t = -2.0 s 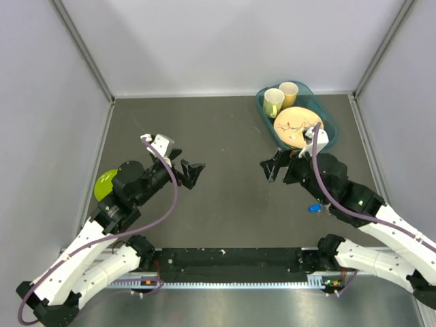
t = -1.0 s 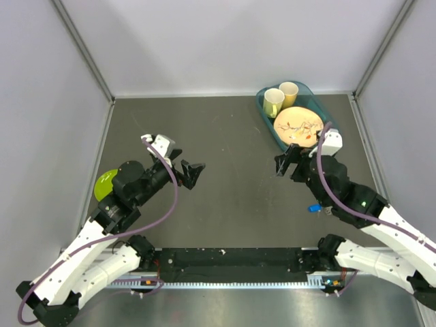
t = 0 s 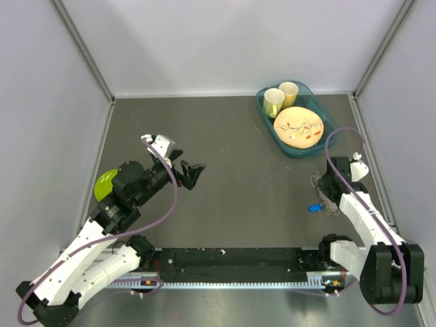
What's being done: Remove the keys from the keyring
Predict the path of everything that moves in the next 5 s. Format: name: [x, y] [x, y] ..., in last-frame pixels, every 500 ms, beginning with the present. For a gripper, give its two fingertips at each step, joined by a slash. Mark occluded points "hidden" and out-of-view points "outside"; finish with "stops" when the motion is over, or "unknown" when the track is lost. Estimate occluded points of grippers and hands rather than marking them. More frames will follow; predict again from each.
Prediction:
metal keyring holder with red handle: [329, 194] [328, 194] [328, 194] [328, 193] [318, 188] [283, 192] [256, 199] [243, 205] [238, 206] [237, 199] [236, 190]
blue-headed key: [315, 208] [315, 208] [315, 208] [315, 208] [310, 206] [287, 212] [266, 217] [253, 219] [248, 221] [242, 216] [233, 206]
robot's left gripper: [183, 151]/[204, 164] [182, 152]/[203, 164] [182, 152]/[203, 164] [182, 152]/[203, 164] [182, 152]/[203, 164] [180, 152]/[201, 162] [195, 182]/[212, 182] [213, 199]/[227, 194] [223, 201]/[233, 196] [231, 201]/[231, 201] [228, 182]/[229, 182]
robot's right gripper: [322, 184]/[329, 192] [316, 186]/[323, 192] [317, 188]/[323, 194] [319, 187]/[324, 193] [312, 186]/[312, 186] [279, 191]/[279, 191] [252, 201]/[252, 201] [239, 202]/[239, 202] [235, 207]/[235, 207] [234, 207]/[238, 207] [244, 185]/[259, 178]

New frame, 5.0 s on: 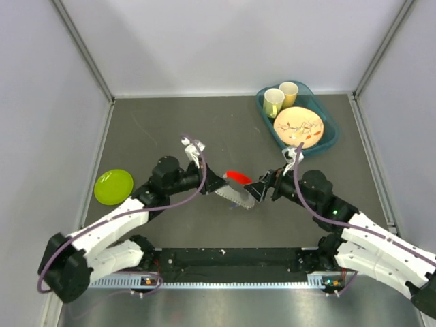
metal keyring holder with red handle: [236, 189] [232, 191] [232, 193] [235, 185] [230, 186] [229, 184] [227, 172] [220, 163] [216, 160] [213, 160] [212, 159]
blue-headed key: [233, 206] [228, 213] [230, 215] hidden [231, 203] [229, 204] [230, 199] [226, 191] [223, 185] hidden hidden
robot's left gripper: [228, 181]/[228, 182] [221, 184]/[221, 184] [221, 185]/[221, 186] [218, 181]/[222, 198] [222, 183]/[222, 200] [225, 190]/[225, 190] [221, 178]/[221, 178] [214, 169]/[214, 169] [211, 167]/[211, 167] stops
robot's right gripper: [244, 185]/[260, 178] [244, 198]/[249, 186] [241, 197]/[241, 197] [246, 187]/[246, 186] [240, 189]/[240, 189] [239, 189]/[239, 188] [251, 197]/[254, 182] [235, 192]/[243, 178] [217, 187]/[227, 172] [213, 180]/[220, 173] [214, 172]/[217, 168]

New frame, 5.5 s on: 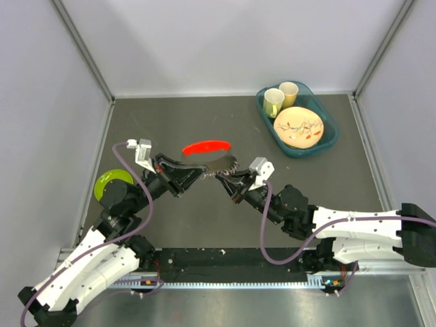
metal keyring holder with red handle: [210, 159] [208, 164] [246, 175] [236, 199] [235, 207] [233, 203] [233, 204] [230, 205] [236, 204] stops
robot's left gripper: [207, 166]/[207, 166] [203, 170]/[203, 170] [186, 170]/[196, 175] [197, 170]/[205, 184] [214, 179]/[218, 192] [217, 173]/[221, 187] [222, 174]/[226, 186] [226, 181]/[228, 192] [229, 188]/[230, 199] [232, 192]/[232, 202] [232, 195]/[232, 198]
robot's right gripper: [216, 172]/[216, 171] [224, 178]/[224, 178] [241, 172]/[241, 172] [240, 187]/[240, 187] [237, 189]/[237, 189] [236, 186]/[236, 185] [237, 190]/[237, 190] [236, 189]/[236, 189] [241, 188]/[241, 188] [236, 188]/[236, 188] [234, 190]/[234, 189]

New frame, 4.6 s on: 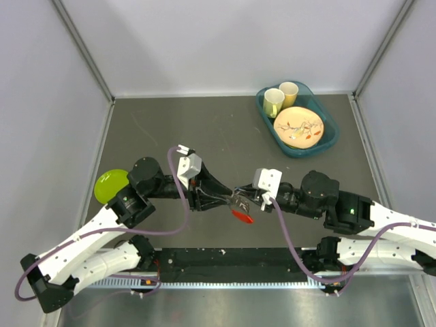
metal keyring holder with red handle: [240, 207] [238, 204] [238, 206] [239, 205] [238, 204] [229, 211] [232, 213] [242, 227] [249, 234] [246, 229] [242, 221]
robot's left gripper: [232, 193]/[232, 201] [232, 196]/[232, 197] [237, 196]/[237, 196] [238, 194]/[238, 194] [238, 194]/[239, 197] [233, 189]/[234, 198] [233, 195]/[233, 204] [233, 203]/[232, 210] [243, 199]/[241, 208] [242, 203]/[240, 211] [232, 201]/[231, 208]
robot's right gripper: [235, 189]/[235, 189] [234, 190]/[234, 190] [237, 189]/[237, 189] [239, 188]/[239, 187] [240, 190]/[240, 190] [243, 203]/[243, 203] [243, 205]/[243, 205] [242, 205]/[242, 205] [243, 207]/[243, 207] [240, 205]/[240, 204] [237, 200]/[238, 200]

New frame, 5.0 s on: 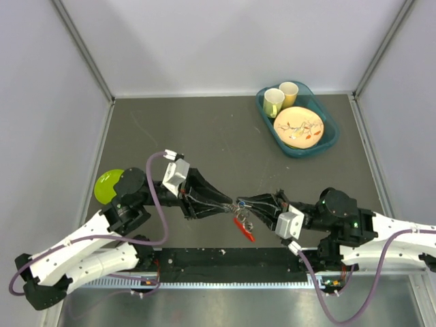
metal keyring holder with red handle: [242, 221] [242, 215] [244, 208] [242, 210] [241, 212] [237, 212] [230, 210] [226, 205] [230, 200] stops
blue-headed key: [242, 204] [241, 199] [241, 195] [240, 194] [240, 193] hidden hidden hidden [238, 183] [237, 184] [236, 181]
robot's left gripper: [232, 201]/[231, 208] [235, 196]/[235, 203] [234, 193]/[235, 201] [235, 192]/[236, 200] [236, 198]/[236, 198] [236, 197]/[236, 197] [229, 194]/[229, 194] [226, 196]/[228, 200] [222, 187]/[225, 199] [226, 187]/[229, 199] [227, 184]/[230, 195]
robot's right gripper: [237, 200]/[237, 200] [236, 195]/[236, 195] [237, 191]/[237, 191] [236, 190]/[236, 190] [235, 189]/[235, 189] [234, 189]/[234, 189] [227, 187]/[227, 187] [226, 187]/[226, 187] [234, 182]/[234, 182] stops

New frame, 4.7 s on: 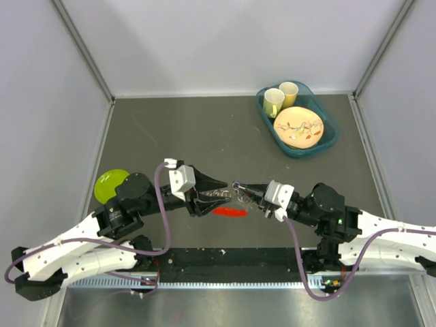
metal keyring holder with red handle: [230, 202] [230, 196] [233, 189] [232, 188] [234, 187] [233, 187] [230, 188] stops
blue-headed key: [237, 185] [236, 178] [234, 173] [233, 172] [233, 172] [234, 172] hidden hidden hidden [231, 170] [231, 170]
robot's left gripper: [228, 185]/[231, 198] [225, 181]/[229, 192] [221, 175]/[225, 186] [221, 173]/[225, 181] [223, 172]/[227, 179] [222, 170]/[227, 177] [221, 170]/[226, 178] [226, 175]/[230, 184] [218, 175]/[222, 184] [216, 172]/[220, 180] [221, 173]/[225, 181]
robot's right gripper: [233, 182]/[233, 182] [233, 176]/[233, 176] [232, 169]/[232, 169] stops

